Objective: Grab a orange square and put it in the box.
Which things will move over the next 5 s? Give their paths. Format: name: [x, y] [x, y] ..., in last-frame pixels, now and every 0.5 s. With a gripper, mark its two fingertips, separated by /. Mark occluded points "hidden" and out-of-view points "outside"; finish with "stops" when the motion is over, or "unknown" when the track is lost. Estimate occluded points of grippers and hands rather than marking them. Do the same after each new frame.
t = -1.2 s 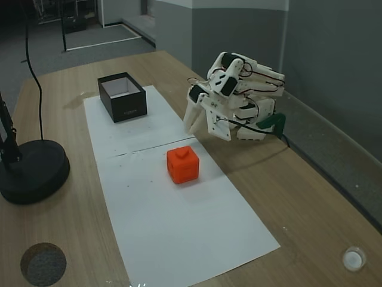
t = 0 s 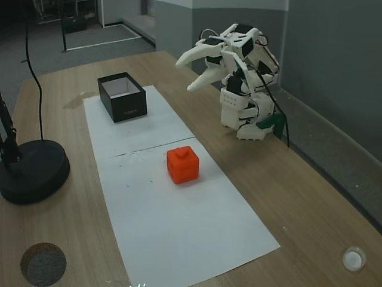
orange cube: [183, 164] [183, 164] [183, 164] [181, 162] [157, 122] [116, 52] [120, 76] [118, 90] [113, 93] stops
white robot gripper: [177, 65]/[188, 90] [173, 103]/[192, 113] [170, 140]/[195, 137] [168, 162]/[193, 153] [148, 122]/[165, 120] [108, 50]/[123, 54] [111, 72]/[127, 75] [112, 74]/[130, 78] [124, 68]/[139, 74] [152, 78]/[160, 82] [180, 87]/[181, 91]

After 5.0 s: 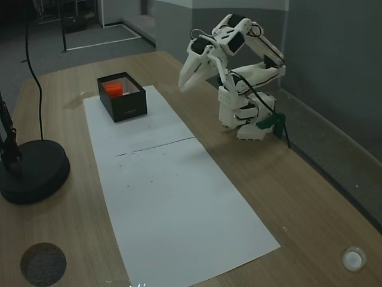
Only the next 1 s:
white robot gripper: [180, 87]/[181, 91] [182, 107]/[185, 111] [184, 127]/[188, 130]

